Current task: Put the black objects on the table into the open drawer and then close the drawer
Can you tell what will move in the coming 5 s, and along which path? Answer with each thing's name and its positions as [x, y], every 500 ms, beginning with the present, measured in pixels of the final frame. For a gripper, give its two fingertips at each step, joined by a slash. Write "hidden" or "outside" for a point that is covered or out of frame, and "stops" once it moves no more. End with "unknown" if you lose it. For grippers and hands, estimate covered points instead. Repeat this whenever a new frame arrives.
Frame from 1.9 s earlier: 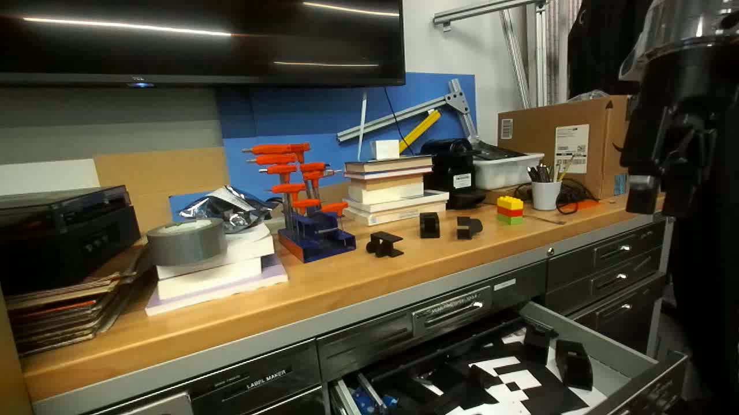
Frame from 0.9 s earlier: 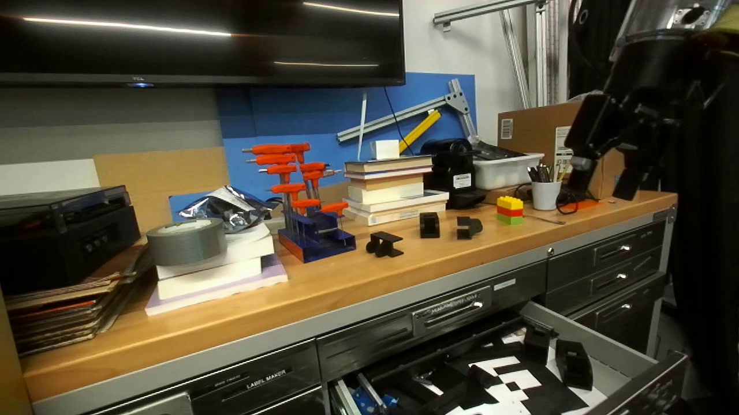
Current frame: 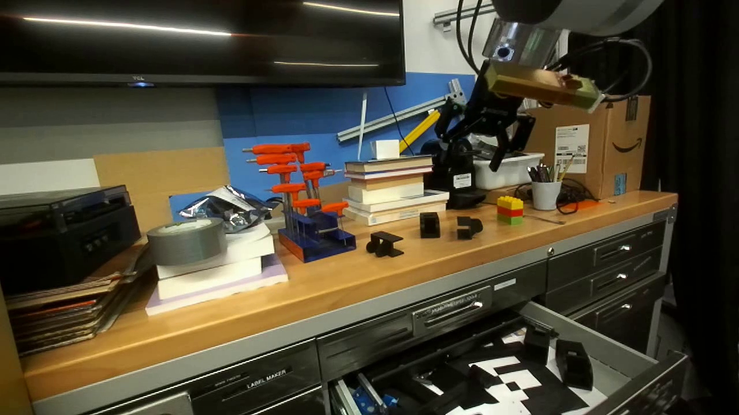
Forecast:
black angled plastic bracket: [469, 227] [469, 227] [469, 227] [469, 227] [469, 227] [469, 227] [468, 227] [471, 227] [501, 236] [554, 270] [571, 327]
gripper: [491, 169]/[446, 163] [484, 190]/[445, 188] [481, 210]/[442, 210] [490, 213]/[450, 212] [488, 220]/[450, 220] [488, 224]/[451, 225] [484, 229]/[458, 230] [484, 232]/[464, 233] [514, 237]/[492, 238] [587, 278]/[558, 280] [603, 339]/[571, 342]

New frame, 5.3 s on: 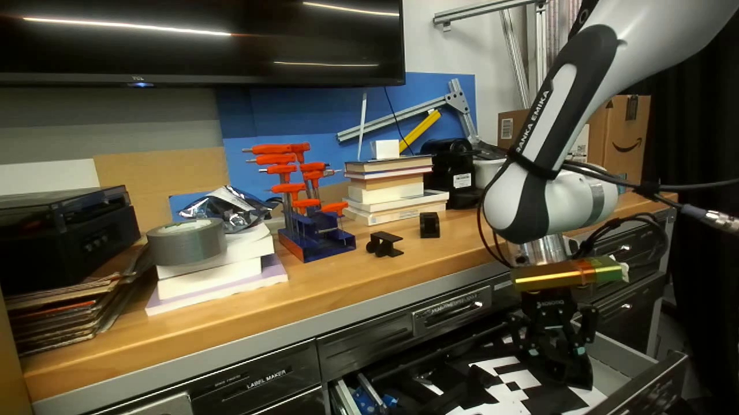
black angled plastic bracket: [555, 362] [543, 372] [530, 383] [523, 391] stops
gripper: [579, 367]/[550, 369] [547, 382]/[521, 384] [536, 381]/[510, 382] [543, 364]/[496, 363] [552, 323]/[502, 322] [520, 241]/[472, 238] [493, 199]/[445, 197] [465, 194]/[418, 193] [450, 196]/[410, 196] [447, 210]/[410, 211] [446, 220]/[411, 222]

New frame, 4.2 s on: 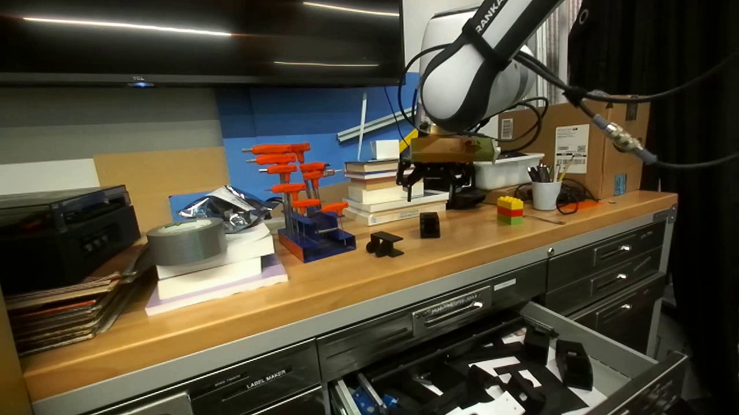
black blocky plastic bracket: [430, 225] [430, 225] [430, 225] [429, 225] [433, 226] [461, 231] [514, 249] [578, 287] [598, 310] [595, 329] [592, 348]
gripper: [449, 200]/[411, 200] [446, 215]/[410, 217] [446, 222]/[411, 224] [441, 227]/[418, 229] [443, 228]/[422, 230] [473, 236]/[449, 236] [523, 252]/[495, 246] [592, 289]/[558, 279] [626, 324]/[587, 315] [629, 360]/[589, 347] [612, 369]/[575, 353]

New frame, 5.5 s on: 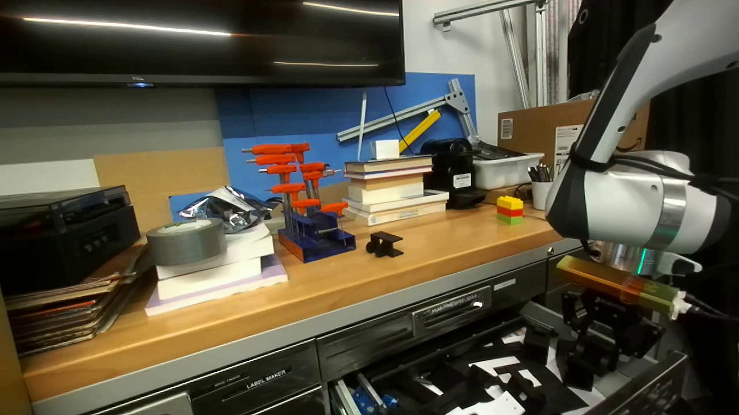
black blocky plastic bracket: [593, 355] [611, 366] [617, 377] stops
gripper: [614, 370]/[579, 353] [629, 380]/[593, 363] [639, 384]/[592, 363] [631, 372]/[571, 349] [607, 322]/[551, 309] [573, 257]/[521, 252] [543, 212]/[491, 212] [499, 206]/[452, 213] [459, 210]/[418, 219] [430, 223]/[392, 234] [409, 236]/[372, 250]

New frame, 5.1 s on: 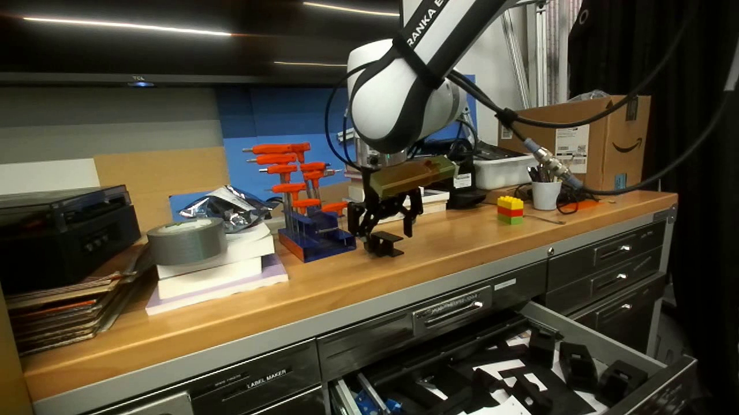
black flanged plastic mount: [385, 244] [385, 244] [385, 243] [390, 242] [393, 242] [394, 243] [404, 242] [421, 239] [471, 249] [535, 289] [549, 328]
gripper: [407, 235]/[370, 250] [407, 229]/[372, 243] [410, 227]/[377, 242] [415, 226]/[383, 241] [417, 226]/[385, 241] [418, 229]/[387, 244] [417, 238]/[401, 247] [419, 244]/[412, 247] [469, 256]/[465, 258] [536, 296]/[532, 297] [546, 336]/[541, 337]

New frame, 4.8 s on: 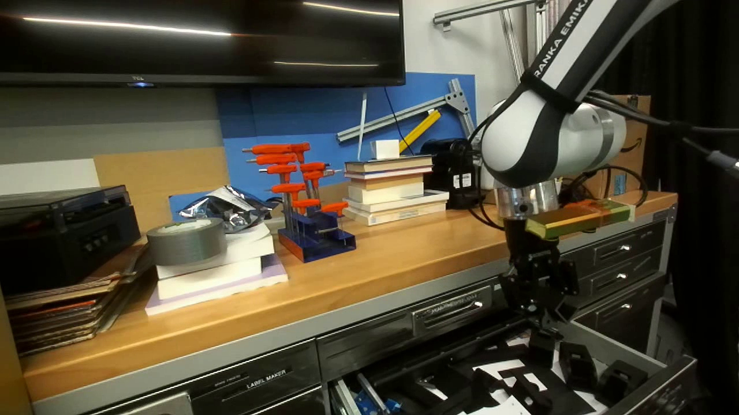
black angled plastic bracket: [531, 397] [531, 397] [531, 397] [531, 397] [531, 397] [531, 397] [531, 397] [531, 397] [531, 397] [528, 395] [516, 385]
black flanged plastic mount: [551, 315] [548, 347] [550, 361] [553, 372] [555, 378] [555, 378] [555, 378] [555, 378] [555, 378] [553, 376] [540, 367]
dark metal drawer: [514, 376] [514, 376] [514, 376] [514, 376] [514, 376] [514, 376] [514, 376] [514, 376] [514, 376] [512, 374] [501, 368]
gripper: [548, 320]/[542, 322] [545, 355]/[540, 357] [546, 364]/[541, 365] [549, 366]/[532, 368] [575, 370]/[532, 368] [611, 376]/[549, 361] [611, 373]/[549, 349] [656, 399]/[591, 371] outside/[602, 398] outside/[565, 409] outside/[521, 390]

